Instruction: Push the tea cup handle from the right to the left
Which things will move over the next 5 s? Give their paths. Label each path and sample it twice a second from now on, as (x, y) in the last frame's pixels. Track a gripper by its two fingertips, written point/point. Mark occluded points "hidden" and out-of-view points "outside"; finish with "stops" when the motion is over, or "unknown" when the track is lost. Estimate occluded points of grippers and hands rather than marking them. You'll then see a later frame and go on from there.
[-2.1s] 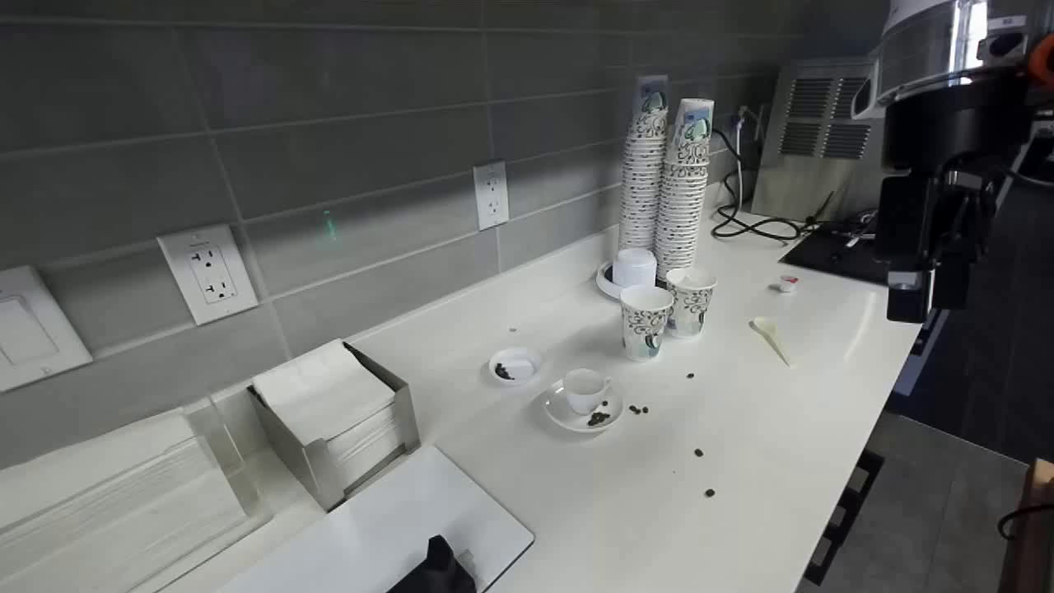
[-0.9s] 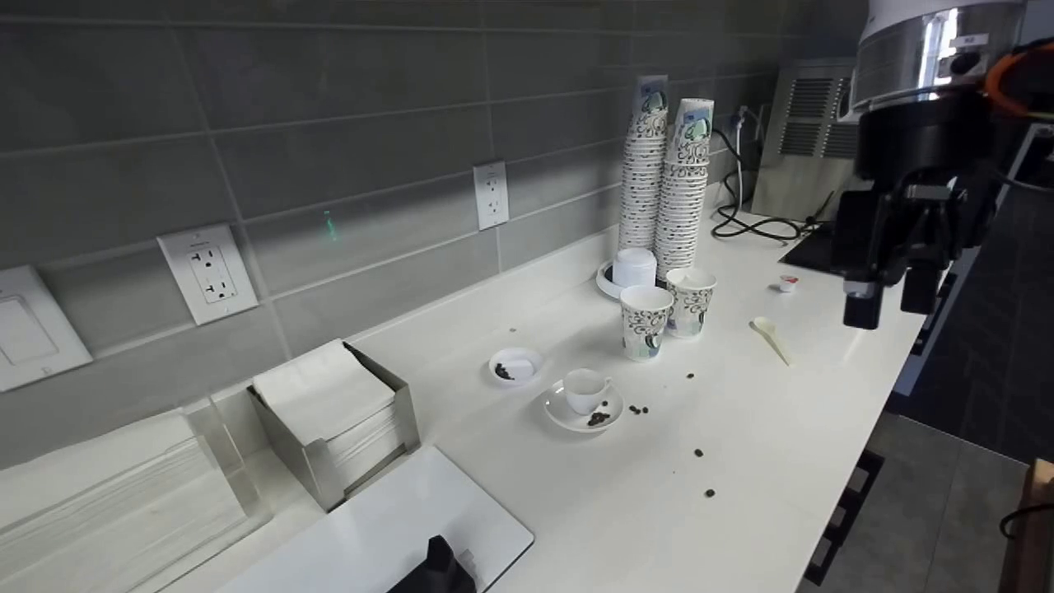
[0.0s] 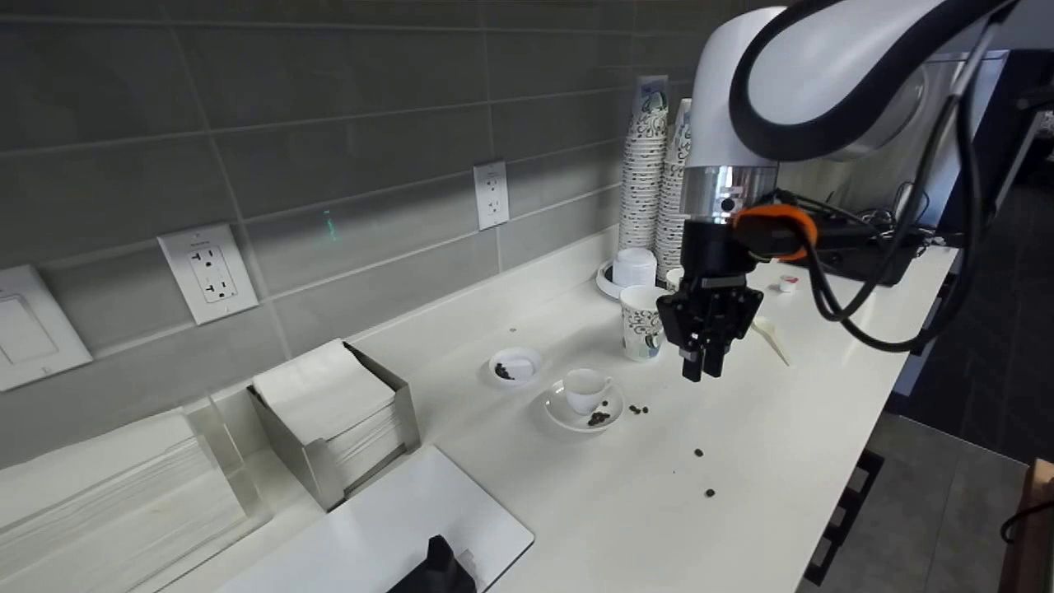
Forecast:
gripper: (715, 372)/(693, 377) (667, 374)/(667, 374) (662, 374)/(662, 374) (658, 385)/(658, 385) (639, 395)/(639, 395) (625, 396)/(624, 396) (616, 390)/(615, 390) (611, 385)/(611, 385) (605, 378)/(604, 378) (600, 380)/(600, 380) (593, 375)/(593, 375)

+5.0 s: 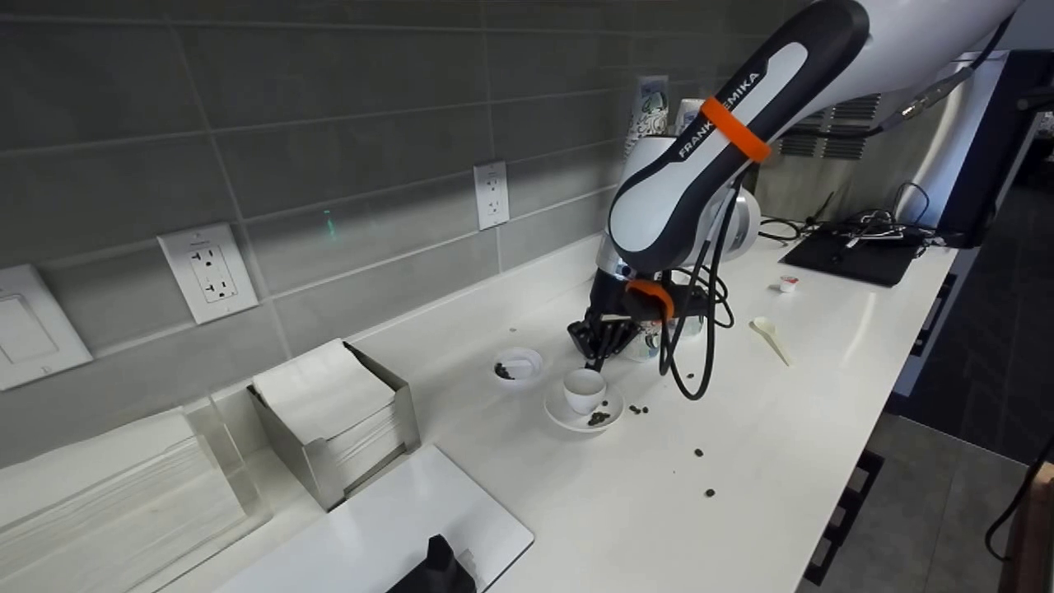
gripper: (593, 375)/(593, 375) (585, 379)/(584, 380) (574, 381)/(574, 381) (574, 384)/(573, 385) (566, 384)/(565, 384) (558, 388)/(557, 389) (554, 393)/(553, 393) (545, 376)/(545, 376) (588, 354)/(587, 354) (650, 339)/(632, 339) (724, 305)/(702, 292)

